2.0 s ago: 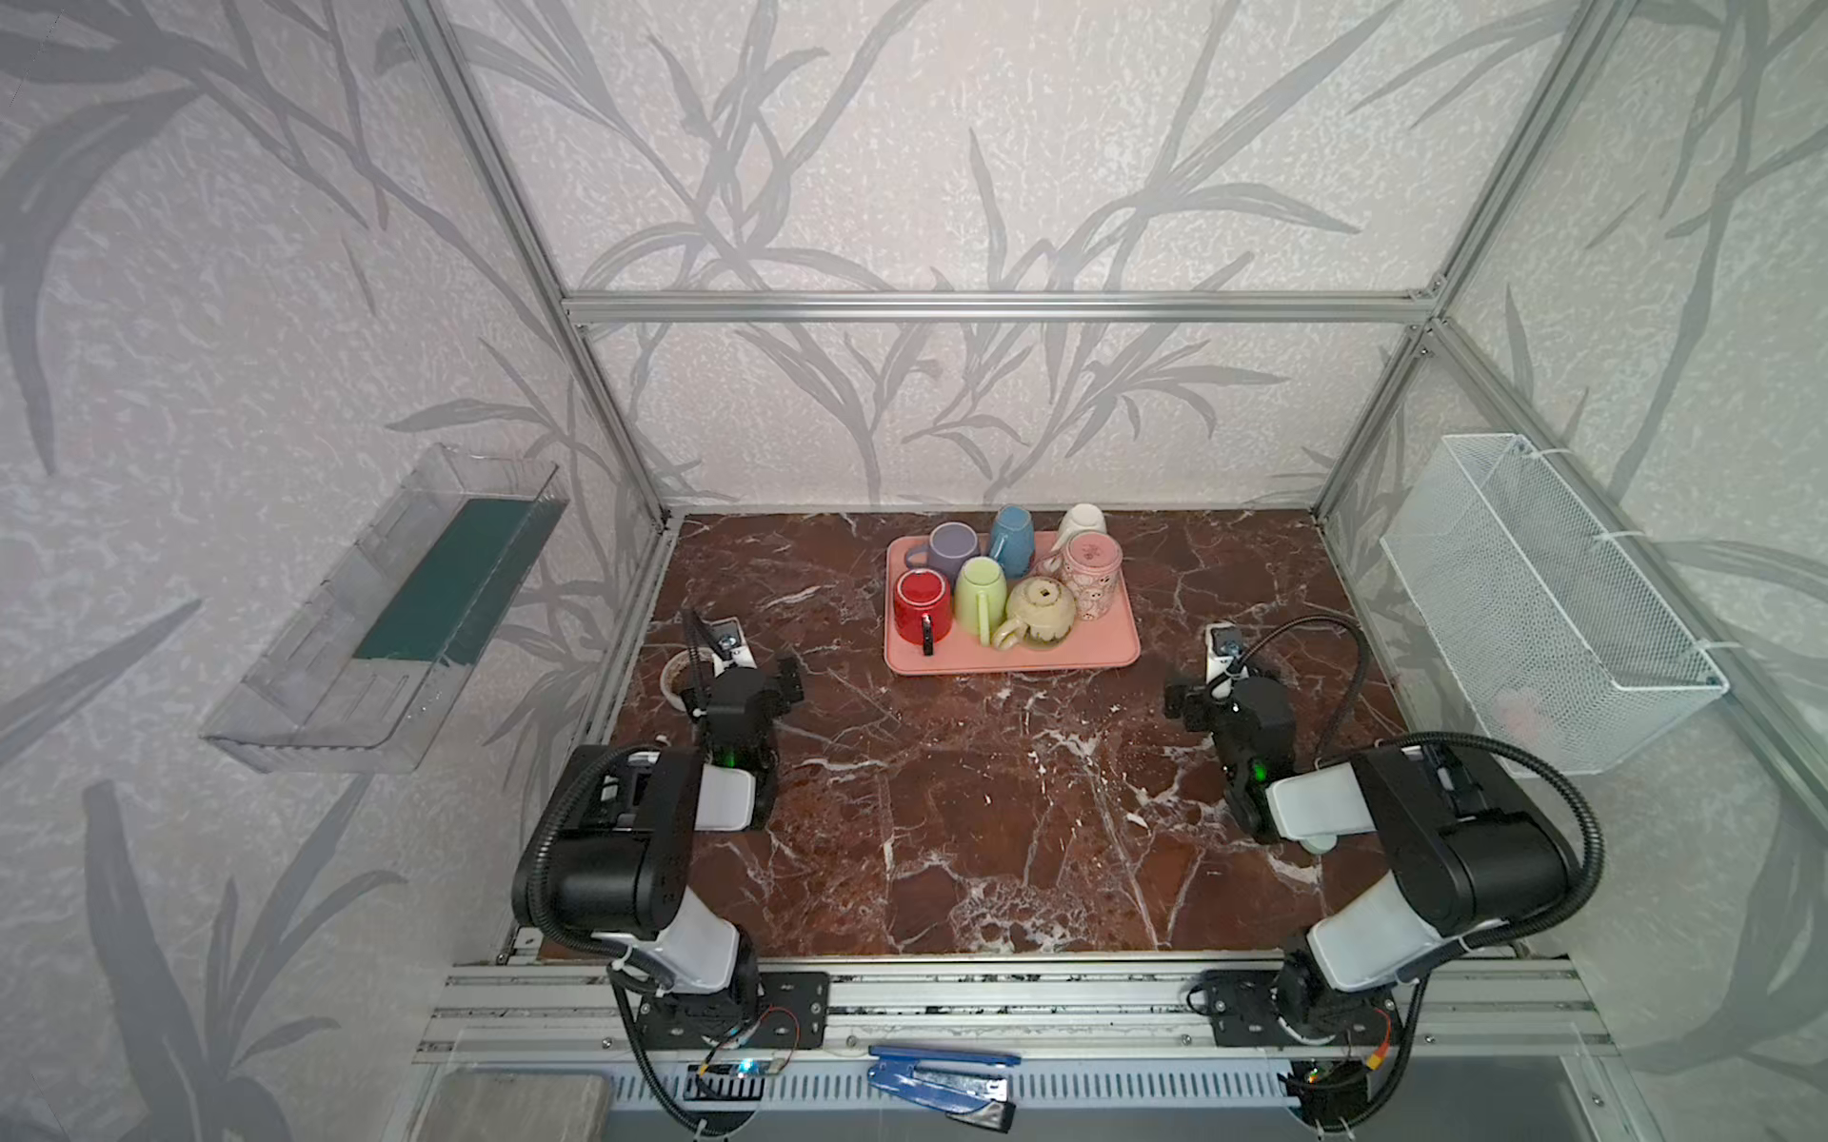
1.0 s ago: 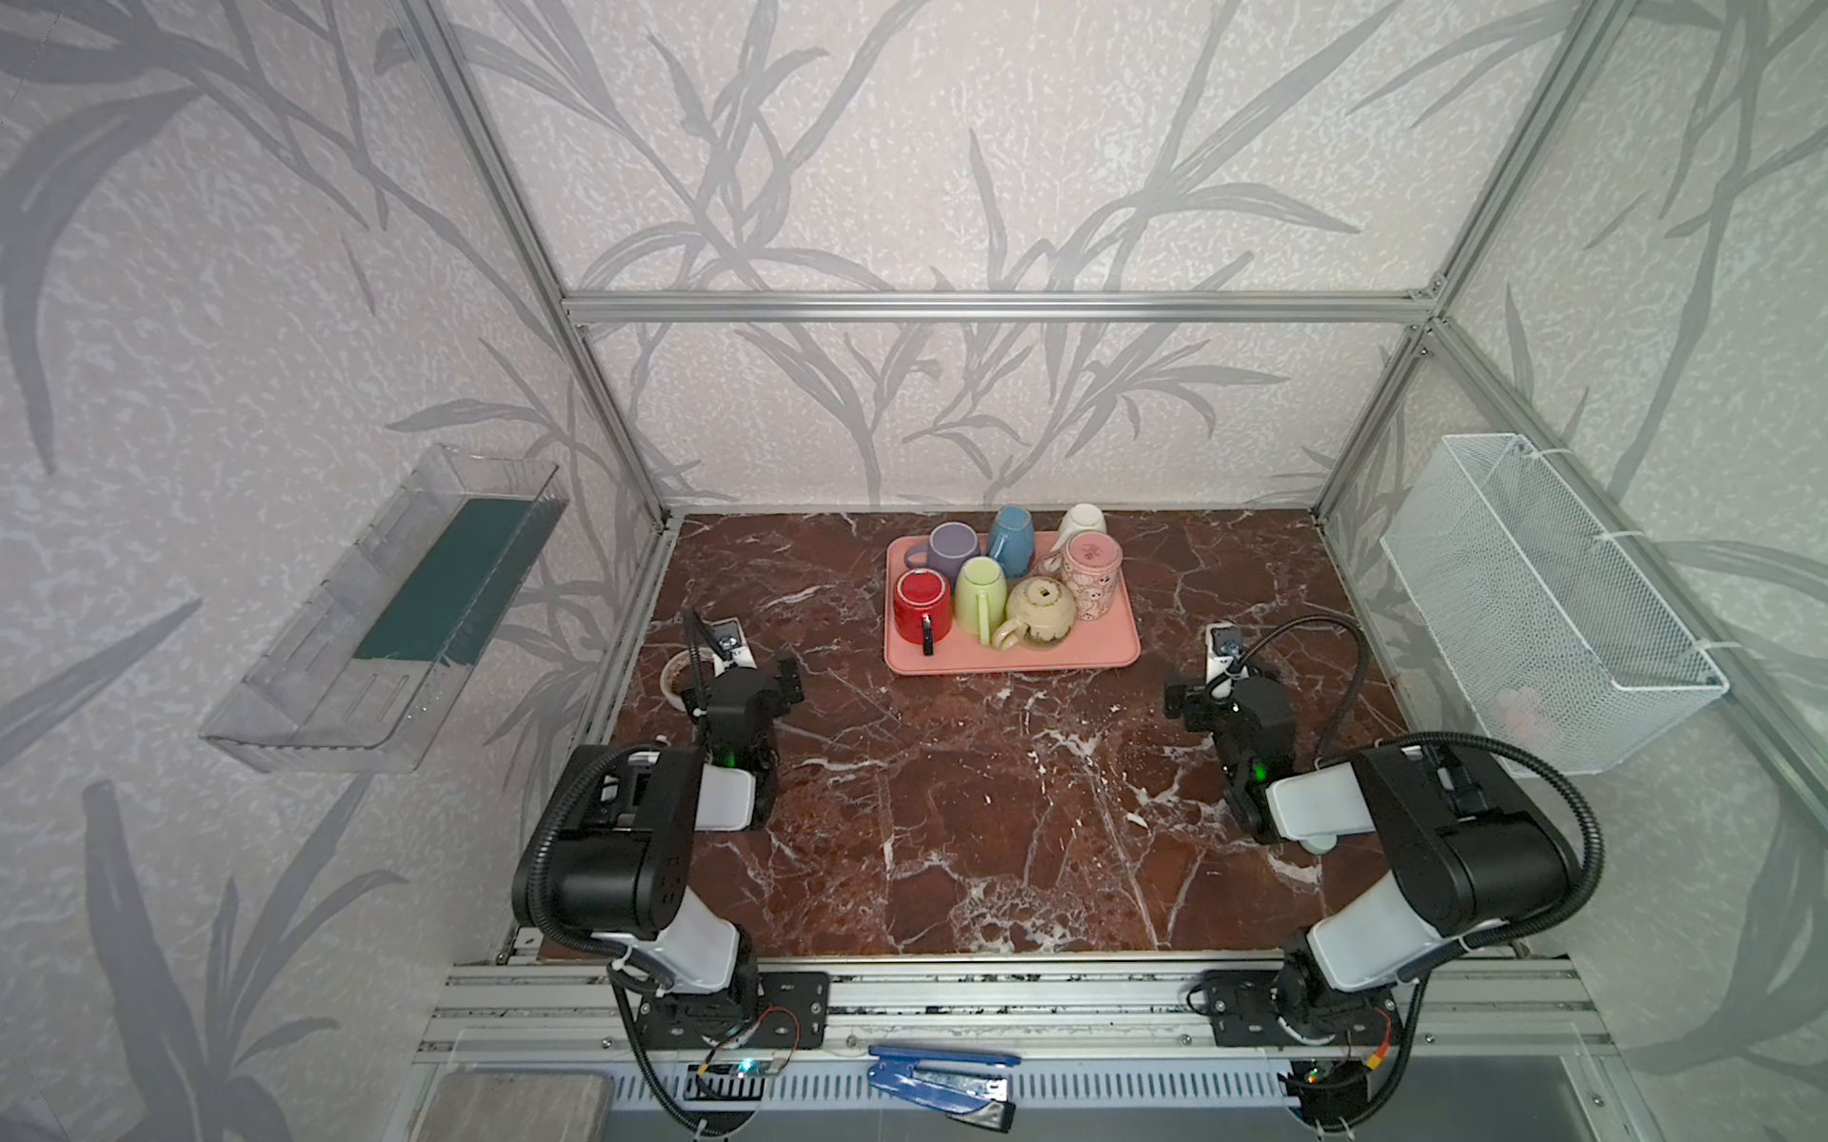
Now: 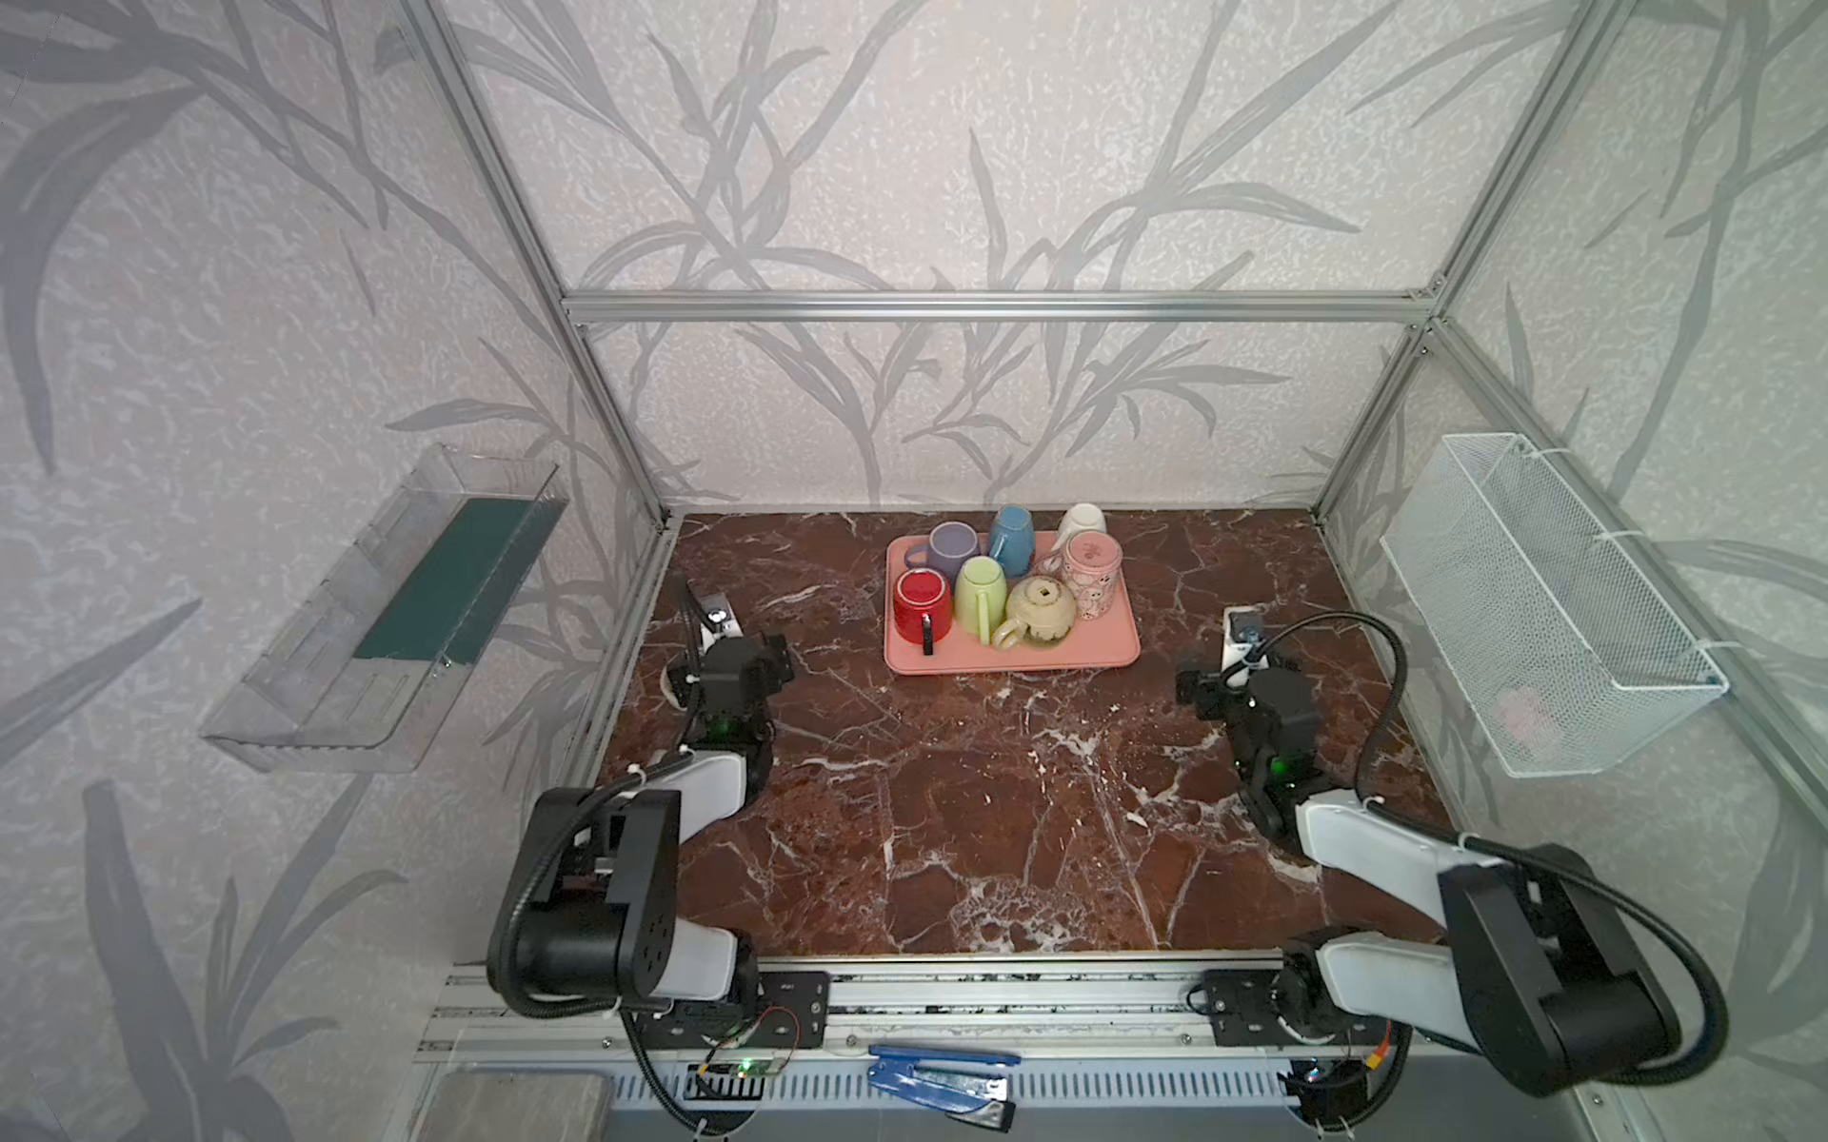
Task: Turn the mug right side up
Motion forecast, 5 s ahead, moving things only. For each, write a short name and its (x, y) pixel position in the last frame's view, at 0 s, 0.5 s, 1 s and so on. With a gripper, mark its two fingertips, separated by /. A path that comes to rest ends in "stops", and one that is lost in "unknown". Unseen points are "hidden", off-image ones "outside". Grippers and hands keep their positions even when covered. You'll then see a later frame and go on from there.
pink tray: (1011, 605) (1011, 605) (1011, 605) (1011, 605) (1011, 605) (1011, 605) (1009, 613) (1004, 652) (998, 704) (998, 731) (1000, 754)
red mug: (923, 608) (923, 608) (923, 608) (923, 608) (923, 608) (923, 608) (923, 616) (914, 655) (901, 709) (897, 737) (894, 759)
light green mug: (980, 597) (980, 597) (980, 597) (980, 597) (980, 597) (980, 597) (980, 604) (973, 644) (964, 698) (963, 729) (963, 754)
purple mug: (948, 554) (948, 554) (948, 554) (948, 554) (948, 554) (948, 554) (948, 560) (941, 595) (930, 644) (928, 670) (928, 691)
blue mug: (1011, 542) (1011, 542) (1011, 542) (1011, 542) (1011, 542) (1011, 542) (1011, 548) (1006, 583) (998, 630) (998, 656) (1000, 677)
white mug: (1080, 537) (1080, 537) (1080, 537) (1080, 537) (1080, 537) (1080, 537) (1080, 542) (1078, 576) (1074, 622) (1077, 649) (1080, 671)
pink patterned mug: (1088, 574) (1088, 574) (1088, 574) (1088, 574) (1088, 574) (1088, 574) (1088, 581) (1087, 619) (1086, 670) (1088, 700) (1091, 725)
round beige mug: (1040, 611) (1040, 611) (1040, 611) (1040, 611) (1040, 611) (1040, 611) (1040, 619) (1035, 659) (1029, 715) (1030, 746) (1031, 771)
robot's left gripper: (687, 649)/(759, 629) (750, 582)/(795, 569) (831, 632)/(859, 626) (856, 650)/(881, 643) (873, 639)/(893, 633) (891, 636)/(893, 635) (890, 640)/(892, 640) (885, 678)/(887, 677) (865, 745)/(867, 745) (850, 795)/(852, 795) (838, 792)/(854, 788)
robot's right gripper: (1189, 642)/(1265, 639) (1187, 617)/(1242, 623) (1132, 644)/(1159, 651) (1125, 645)/(1147, 652) (1120, 633)/(1136, 639) (1126, 636)/(1131, 638) (1128, 641)/(1131, 642) (1134, 682)/(1136, 683) (1131, 743)/(1134, 743) (1138, 803)/(1141, 803) (1131, 797)/(1149, 798)

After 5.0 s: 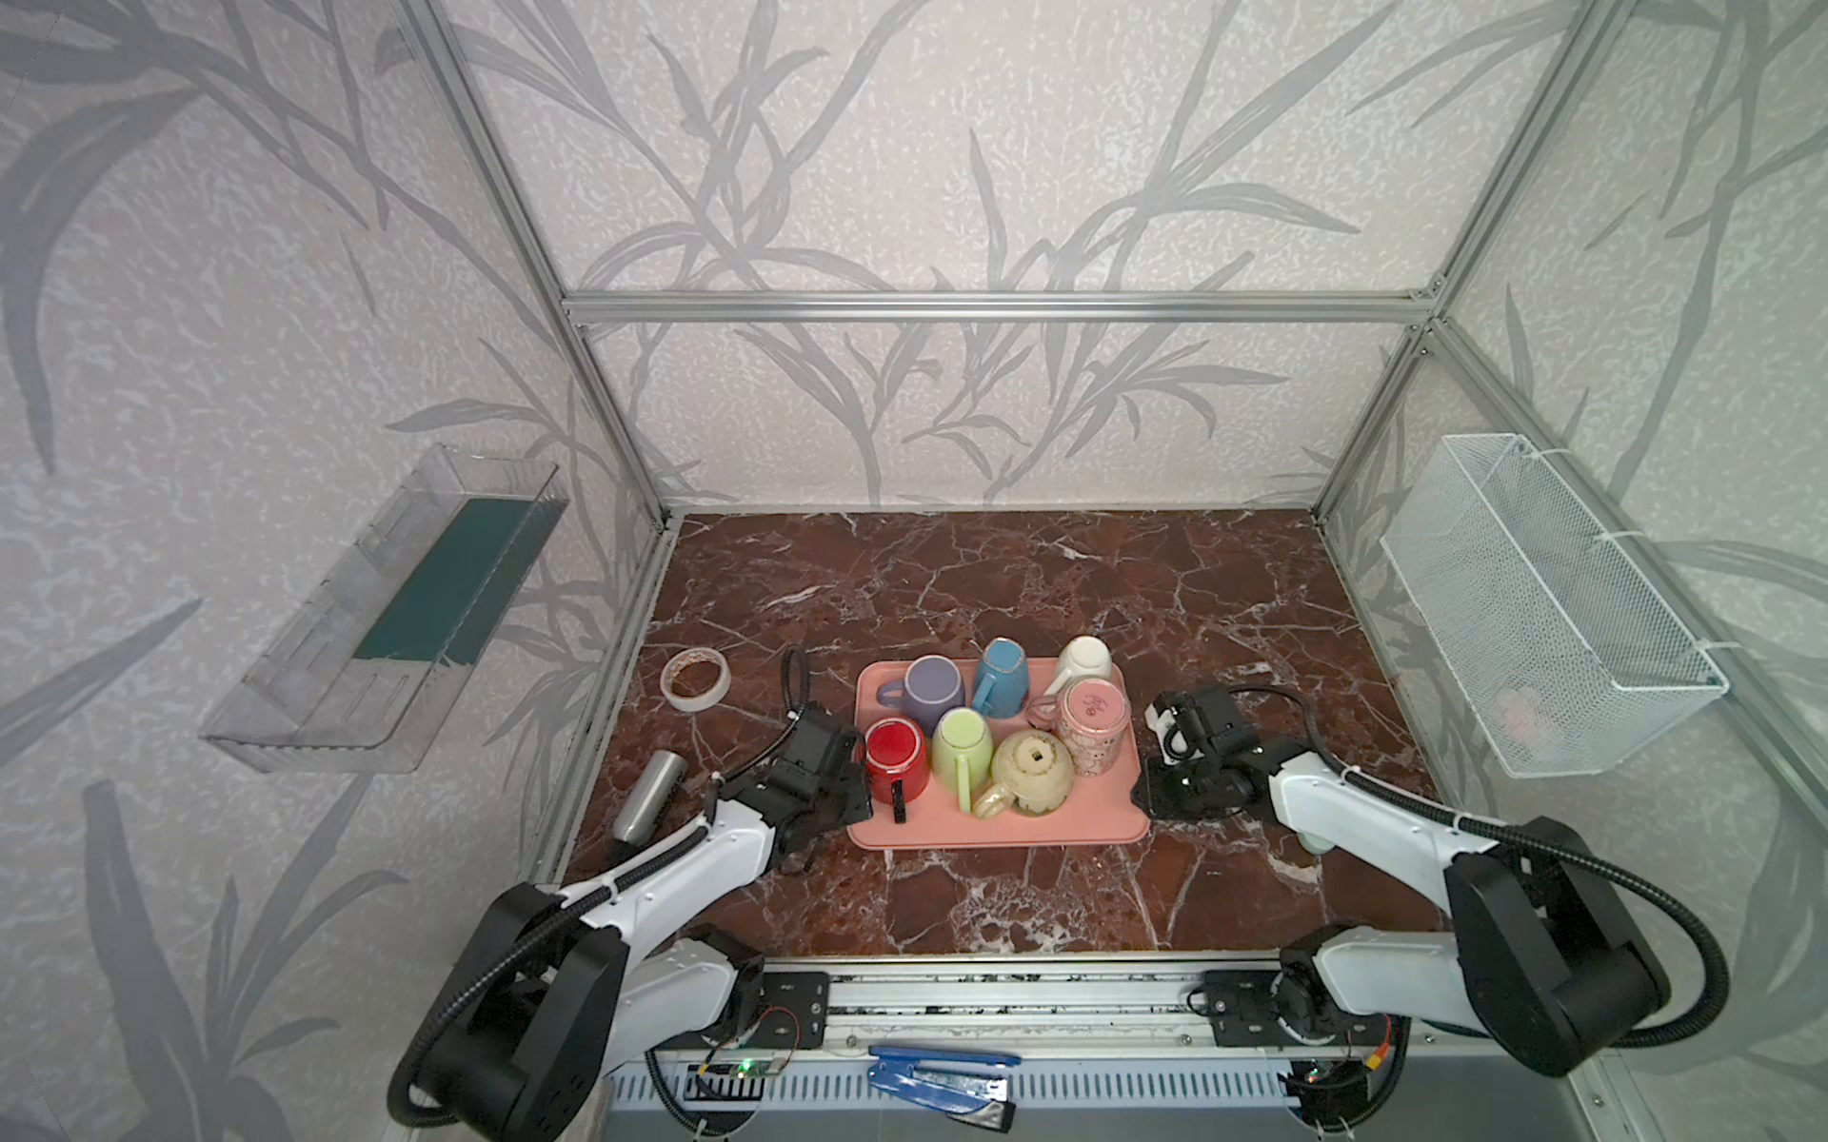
red mug: (894, 759) (894, 759) (894, 759) hidden hidden hidden hidden hidden (914, 708) (957, 672) (984, 624)
robot's left gripper: (841, 794)/(854, 791) (821, 770)/(856, 760) (845, 777)/(885, 776) (870, 785)/(901, 789) (878, 791)/(907, 792) (882, 795)/(901, 794) (889, 794)/(895, 794) (887, 781)/(893, 781) (892, 767)/(899, 766) (954, 717)/(959, 716) (994, 672)/(998, 672)
robot's right gripper: (1131, 798)/(1148, 799) (1145, 771)/(1169, 771) (1131, 760)/(1157, 755) (1134, 738)/(1161, 736) (1133, 733)/(1159, 732) (1125, 727)/(1151, 725) (1121, 728)/(1146, 726) (1108, 734)/(1133, 730) (1084, 743)/(1106, 736) (1056, 730)/(1075, 717) (1051, 687)/(1056, 679)

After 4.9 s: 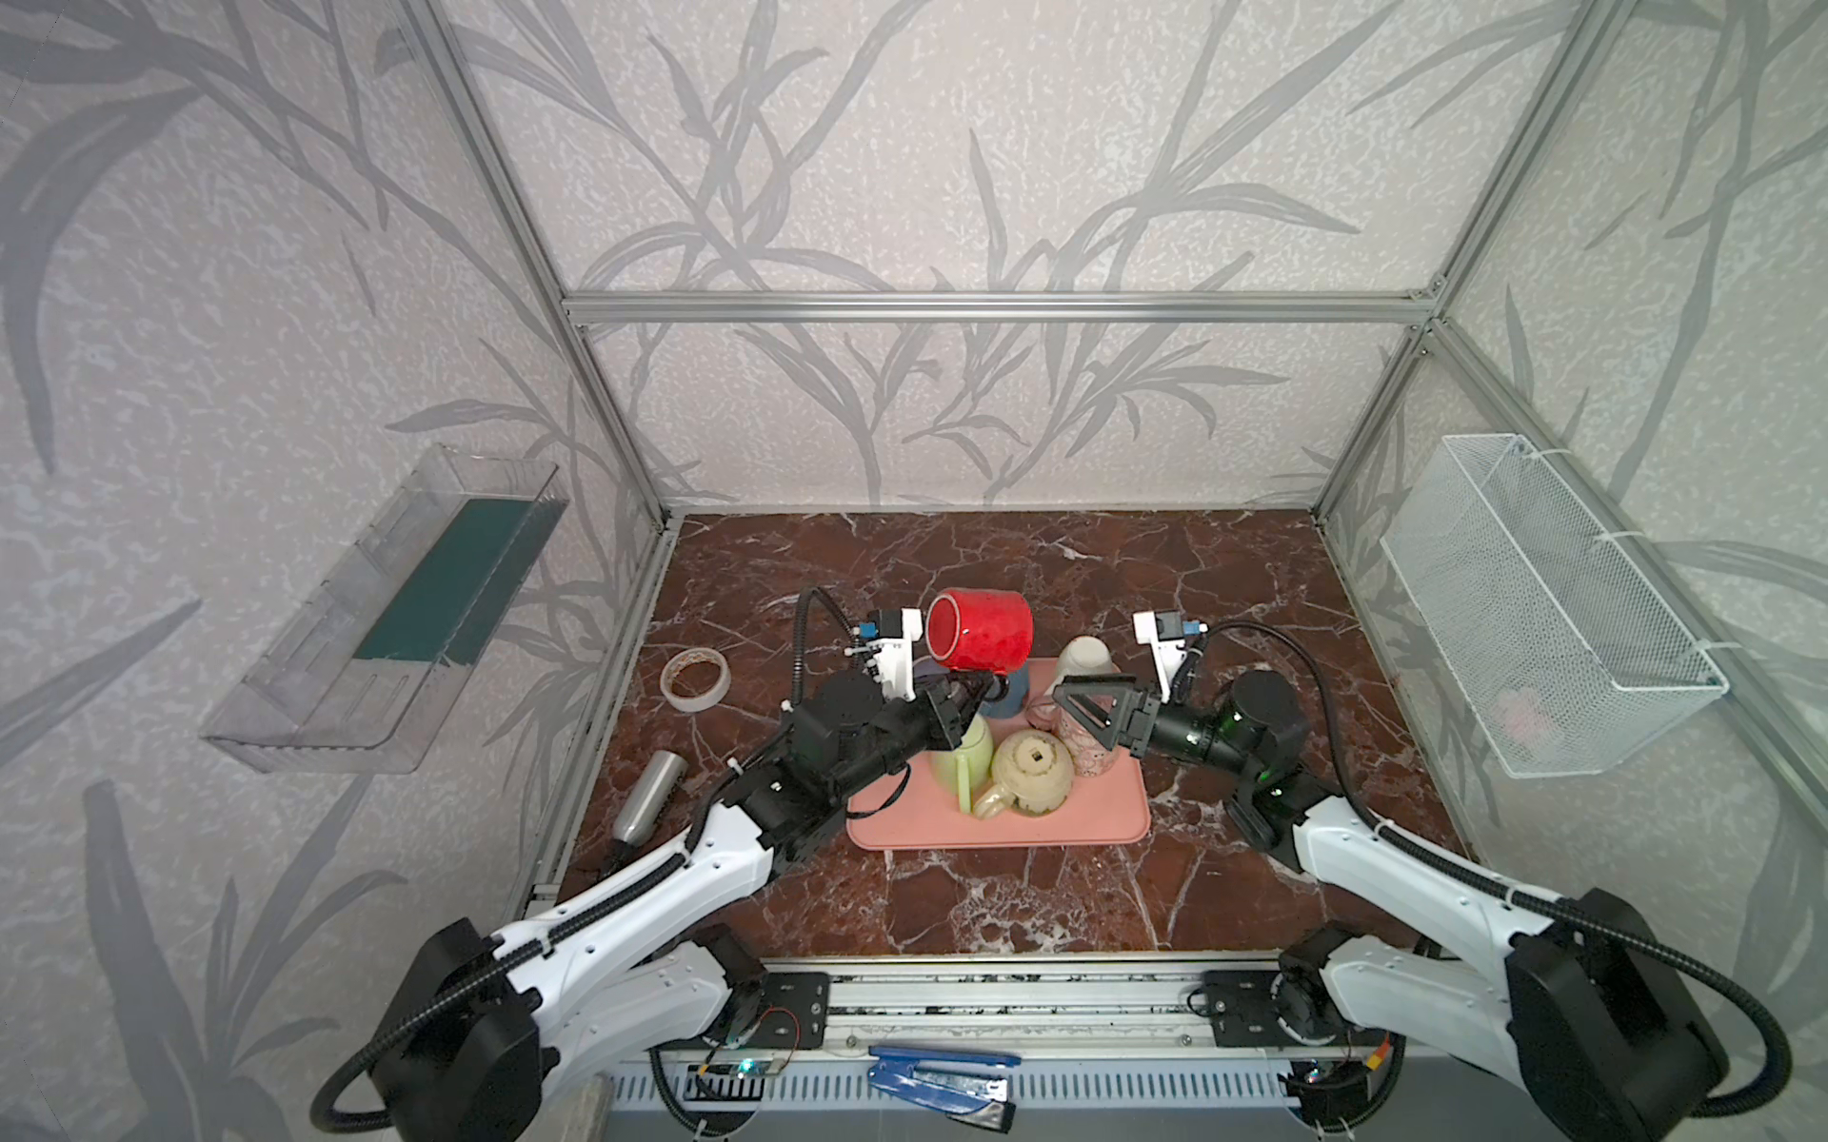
red mug: (980, 631) (1002, 594) (1021, 580) (1031, 576) (1032, 575) (1035, 581) (1036, 584) (1034, 580) (1029, 580) (1051, 588) (1091, 590)
robot's left gripper: (987, 677)/(992, 676) (1017, 639)/(1020, 639) (1029, 630)/(1032, 629) (1041, 624)/(1043, 624) (1037, 622)/(1046, 622) (1035, 627)/(1040, 628) (1037, 630)/(1040, 630) (1041, 629)/(1044, 629) (1038, 628)/(1042, 628) (999, 635)/(1029, 640) (914, 661)/(972, 664)
robot's right gripper: (1054, 692)/(1061, 684) (1043, 658)/(1042, 653) (1047, 631)/(1043, 629) (1048, 624)/(1045, 623) (1051, 622)/(1048, 622) (1054, 629)/(1052, 628) (1057, 630)/(1052, 628) (1048, 628)/(1044, 627) (1047, 624)/(1045, 623) (1060, 627)/(1060, 628) (1107, 625)/(1111, 628)

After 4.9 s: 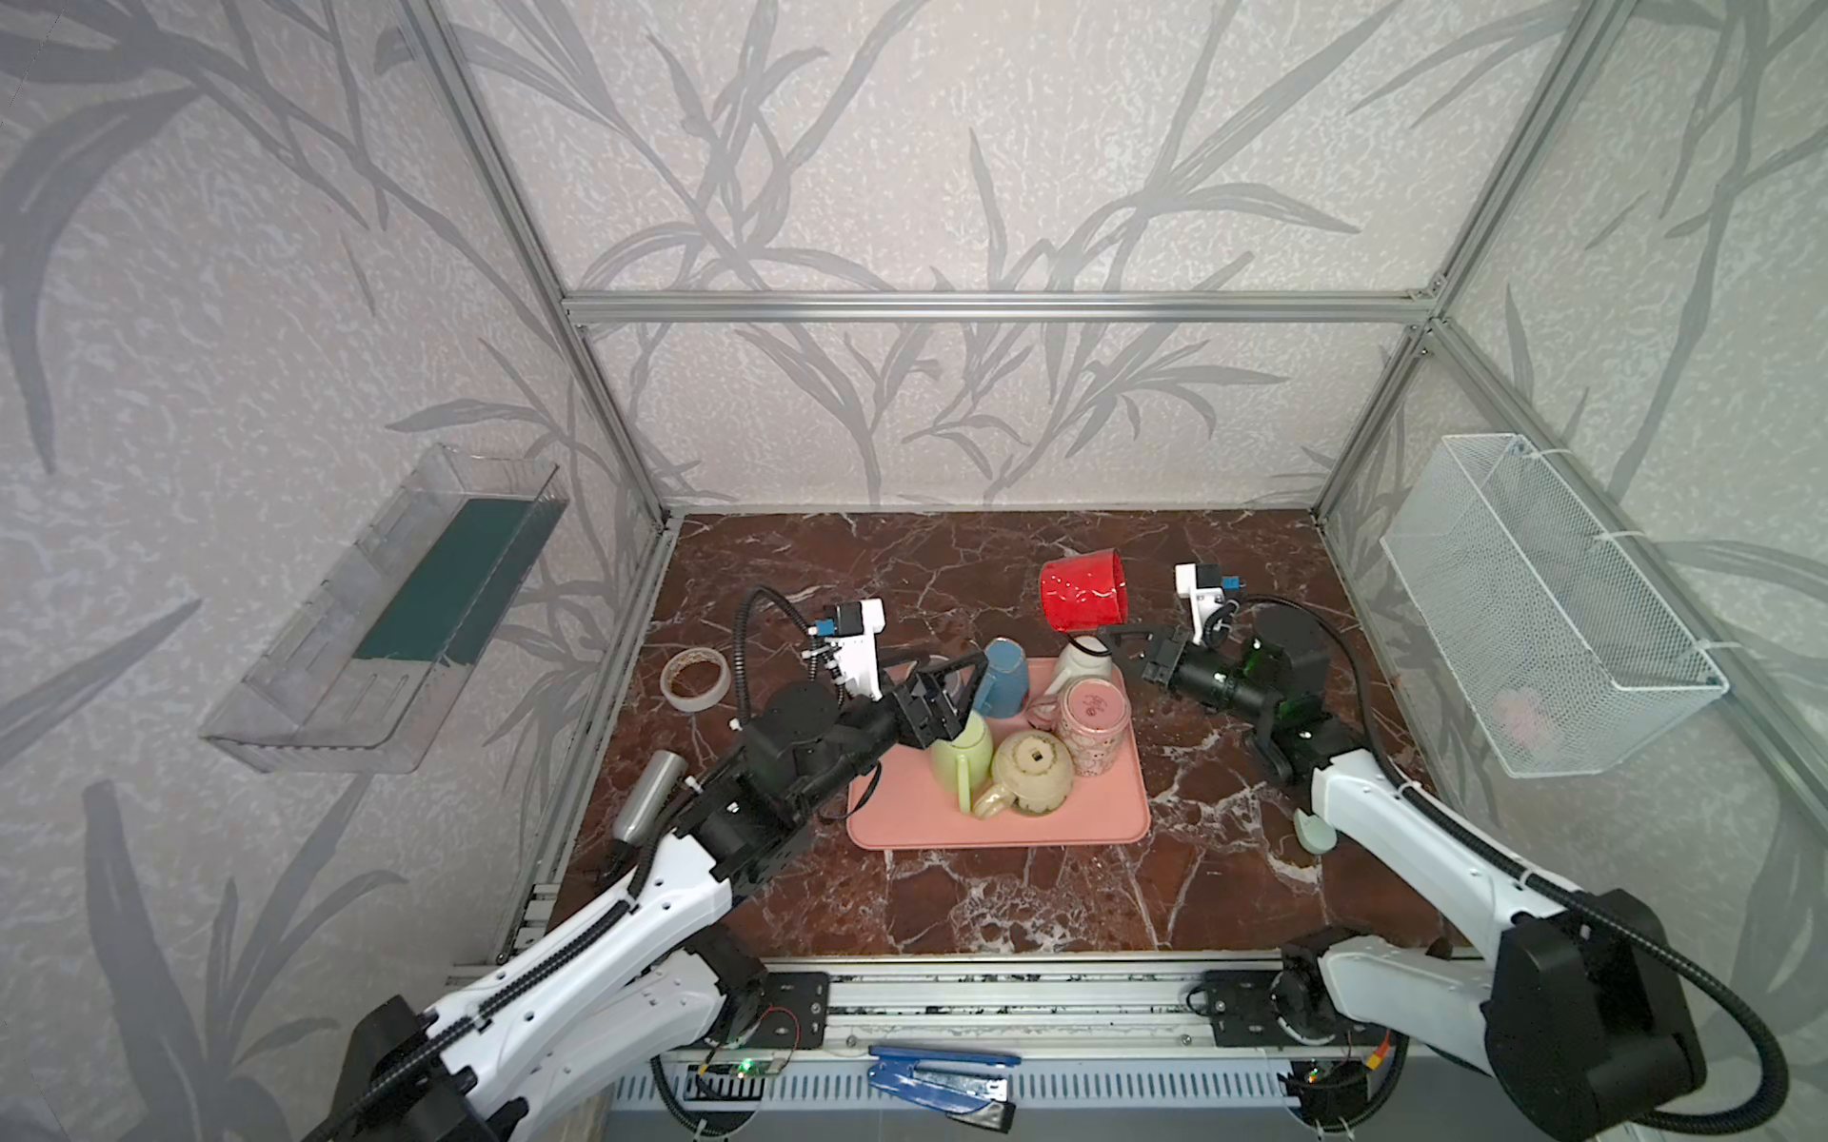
red mug: (1083, 594) (1148, 569) (1177, 557) (1179, 568) (1182, 579) stops
robot's left gripper: (926, 655)/(981, 658) (849, 688)/(926, 690) (806, 709)/(889, 719) (809, 712)/(891, 726) (811, 718)/(891, 731) (812, 721)/(890, 731) (821, 726)/(895, 736) (833, 720)/(899, 730) (844, 734)/(909, 747) (866, 743)/(923, 755) (922, 744)/(978, 756)
robot's right gripper: (1100, 630)/(1103, 632) (1155, 601)/(1163, 604) (1184, 582)/(1194, 583) (1189, 586)/(1199, 586) (1192, 596)/(1202, 596) (1194, 604)/(1203, 603) (1189, 610)/(1213, 608) (1194, 588)/(1228, 590) (1112, 647)/(1143, 648) (1108, 711)/(1141, 713) (1127, 688)/(1162, 690)

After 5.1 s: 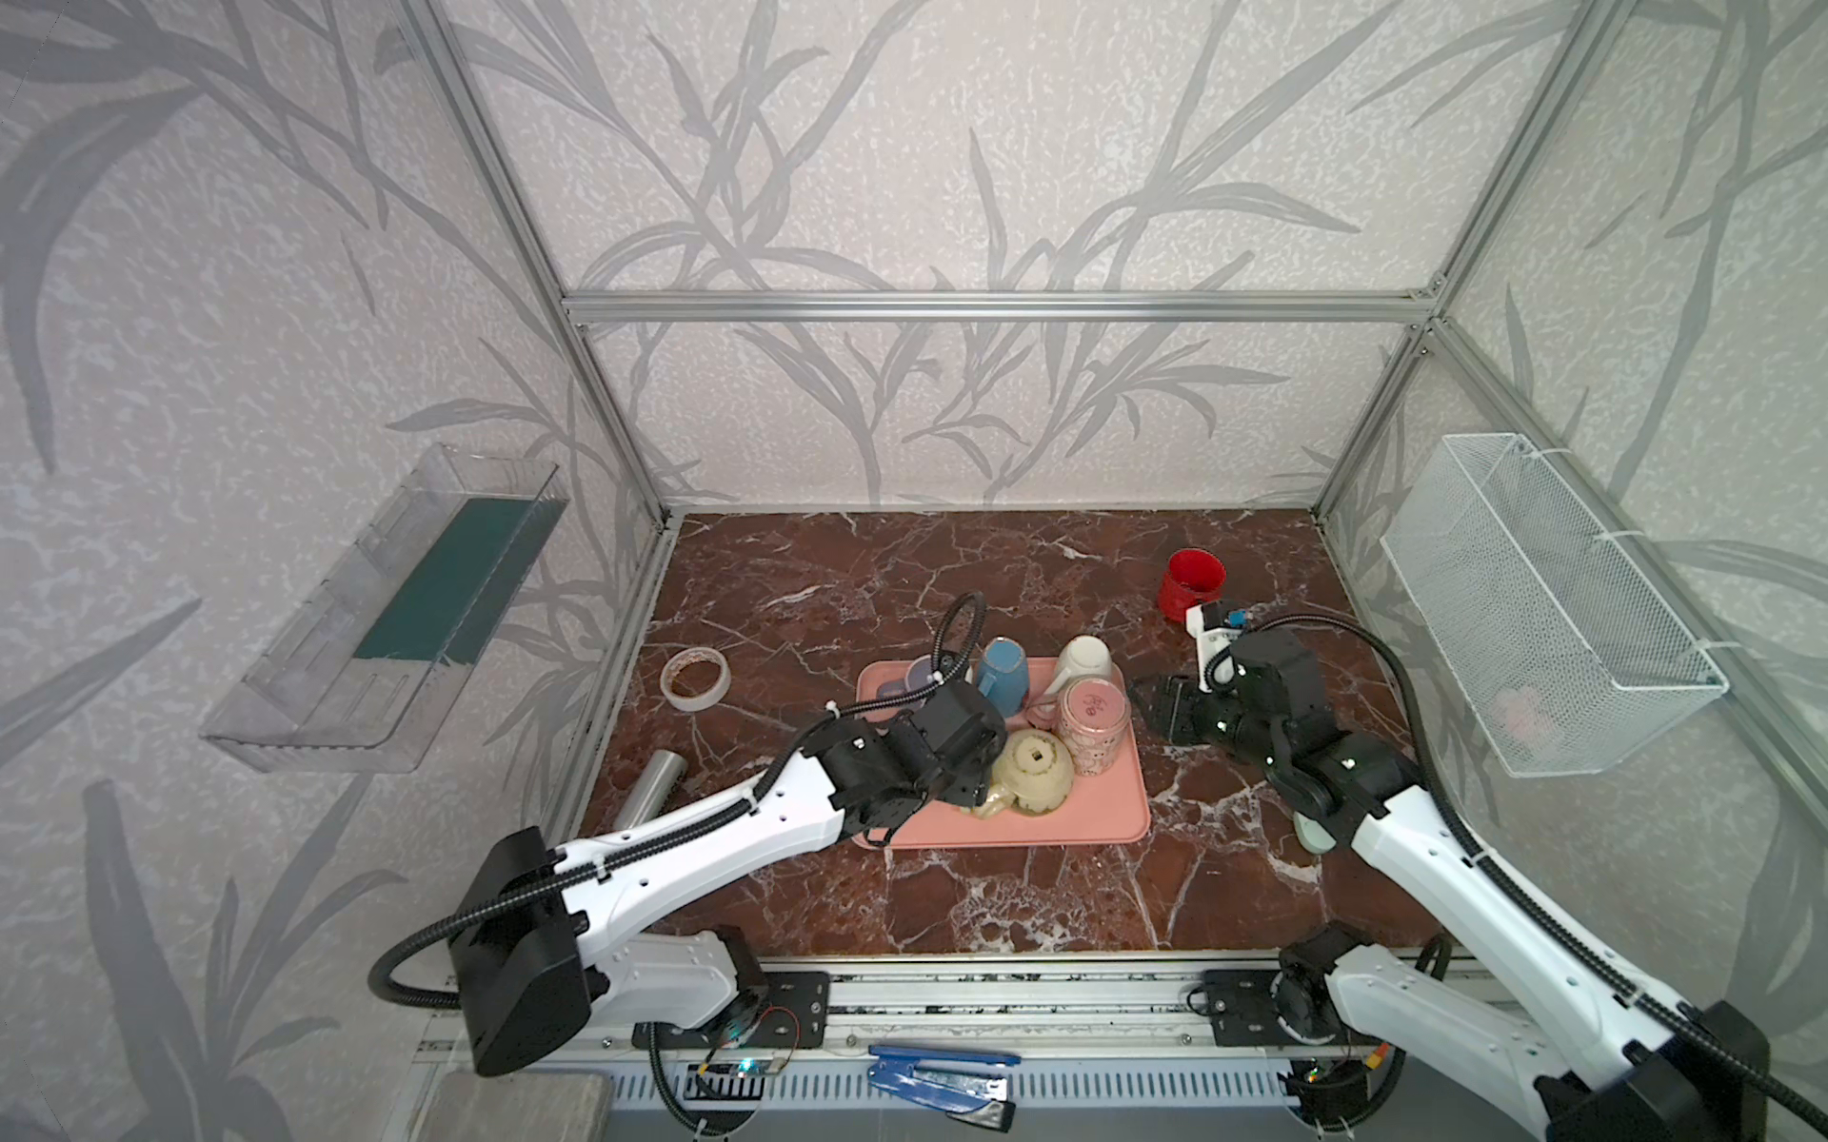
light green mug: hidden hidden hidden hidden hidden hidden hidden (934, 699) (949, 680) (963, 641) (981, 615)
robot's left gripper: (928, 746)/(983, 759) (936, 762)/(979, 769) (943, 775)/(972, 779) (943, 777)/(968, 780) (943, 778)/(962, 781) (947, 778)/(955, 779) (943, 772)/(951, 773) (927, 747)/(935, 748) (934, 719)/(941, 719) (965, 680)/(970, 679) (990, 655)/(994, 654)
robot's right gripper: (1130, 686)/(1165, 688) (1142, 689)/(1177, 690) (1141, 695)/(1176, 697) (1138, 693)/(1173, 695) (1136, 695)/(1170, 697) (1132, 694)/(1166, 695) (1120, 699)/(1153, 699) (1096, 715)/(1124, 713) (1066, 710)/(1083, 709) (1051, 693)/(1059, 694) (1042, 674)/(1043, 677)

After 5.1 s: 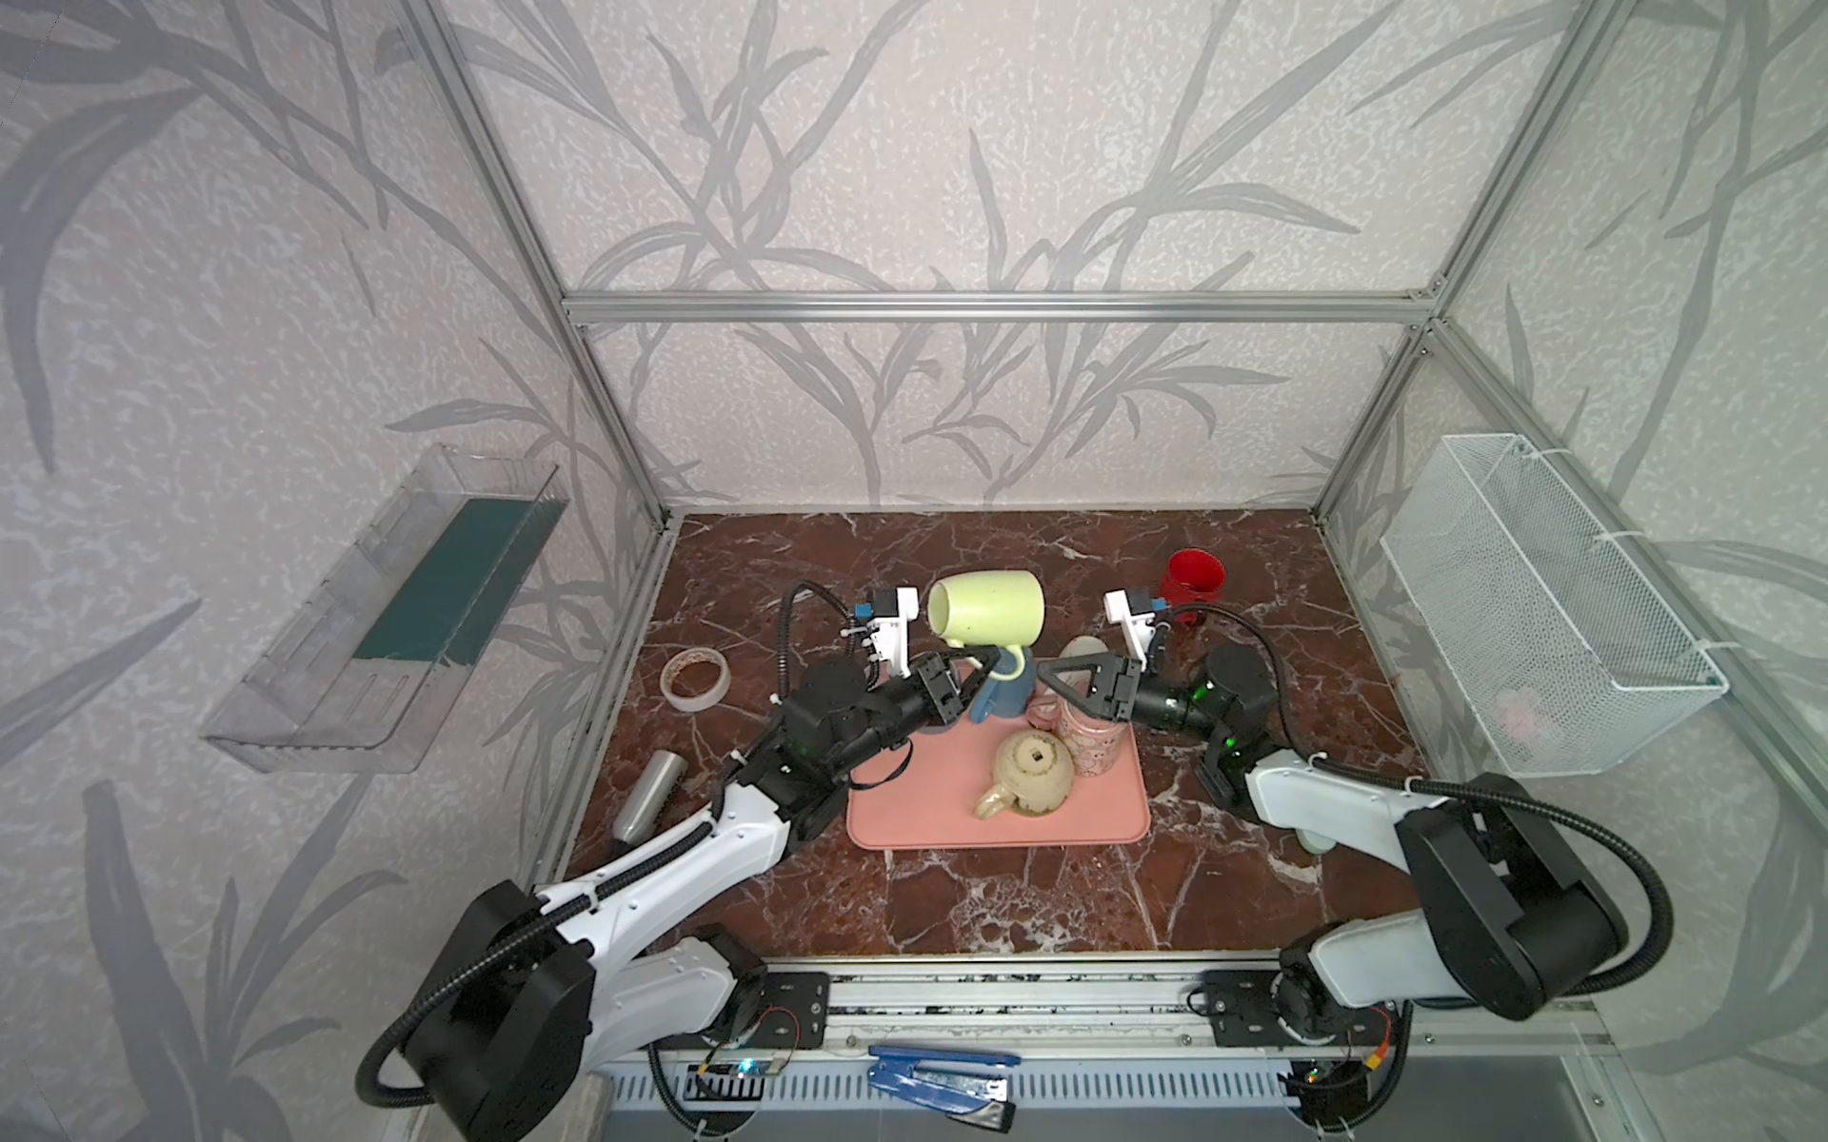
light green mug: (985, 611) (991, 602) (997, 602) (1000, 595) (1002, 591) (1005, 598) (1020, 611) (1046, 603) (1076, 590) (1105, 577) (1118, 570)
robot's left gripper: (992, 651)/(996, 651) (997, 645)/(1001, 644) (1003, 646)/(1006, 645) (1016, 638)/(1019, 637) (1014, 634)/(1017, 633) (1002, 640)/(1022, 638) (962, 651)/(1006, 652) (900, 661)/(963, 654) (865, 681)/(940, 684) (840, 707)/(918, 716) (825, 719)/(904, 731)
robot's right gripper: (1040, 666)/(1039, 671) (1032, 650)/(1028, 656) (1026, 641)/(1021, 646) (1020, 636)/(1016, 639) (1020, 631)/(1018, 633) (1023, 633)/(1021, 635) (1038, 645)/(1038, 648) (1065, 652)/(1069, 654) (1104, 643)/(1111, 644) (1121, 607)/(1130, 606) (1127, 588)/(1136, 586)

